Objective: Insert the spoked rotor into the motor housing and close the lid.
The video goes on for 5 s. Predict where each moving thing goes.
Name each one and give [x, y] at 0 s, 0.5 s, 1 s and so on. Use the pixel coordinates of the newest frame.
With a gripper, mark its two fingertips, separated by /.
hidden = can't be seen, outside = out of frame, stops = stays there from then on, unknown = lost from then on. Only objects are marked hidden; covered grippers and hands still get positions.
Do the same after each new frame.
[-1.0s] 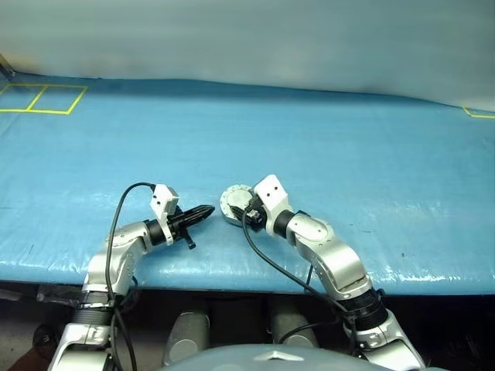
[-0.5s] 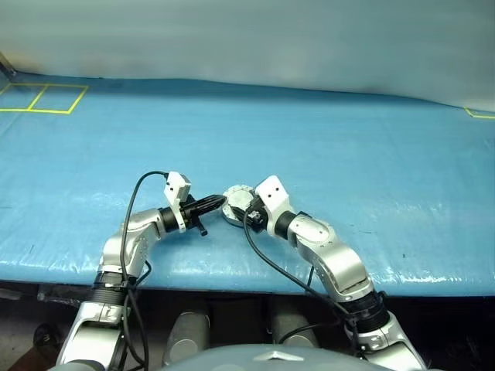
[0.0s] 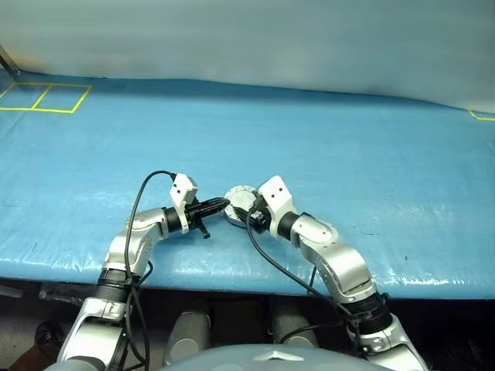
round silver lid: [242, 203] [242, 203] [241, 202] [240, 202] [238, 201] [243, 194] [248, 175] [241, 165] [229, 179] [224, 182] [226, 183]
round silver motor housing: [242, 208] [242, 207] [241, 206] [240, 207] [238, 205] [243, 199] [248, 178] [241, 168] [229, 182] [225, 184] [226, 185]
left gripper: [230, 201]/[228, 204] [228, 201]/[226, 204] [225, 202]/[224, 205] [224, 202]/[222, 205] [221, 200]/[219, 204] [220, 193]/[217, 198] [223, 184]/[219, 190] [226, 180]/[223, 188] [230, 171]/[227, 183] [234, 172]/[230, 185] [235, 173]/[231, 185]
right gripper: [233, 206]/[234, 211] [240, 207]/[243, 215] [251, 200]/[254, 211] [247, 204]/[251, 213] [249, 201]/[251, 210] [255, 193]/[257, 202] [263, 174]/[264, 185] [258, 165]/[259, 176] [245, 178]/[248, 189] stops

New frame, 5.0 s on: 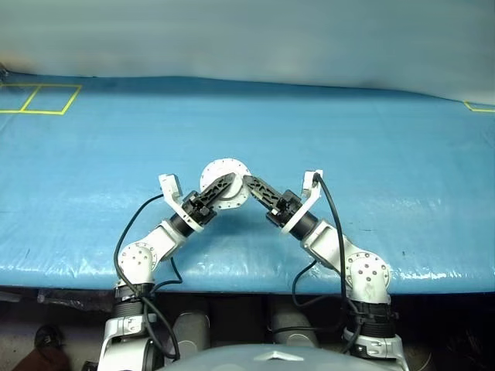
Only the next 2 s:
round silver lid: [226, 183] [211, 182] [191, 178] [169, 176] [159, 175]
round silver motor housing: [226, 185] [212, 184] [192, 181] [170, 180] [160, 179]
left gripper: [235, 173]/[231, 185] [220, 172]/[217, 184] [193, 169]/[193, 181] [163, 167]/[166, 181] [136, 168]/[140, 182]
right gripper: [244, 176]/[247, 190] [258, 166]/[260, 177] [247, 181]/[252, 192] [242, 189]/[247, 200] [238, 192]/[244, 205]

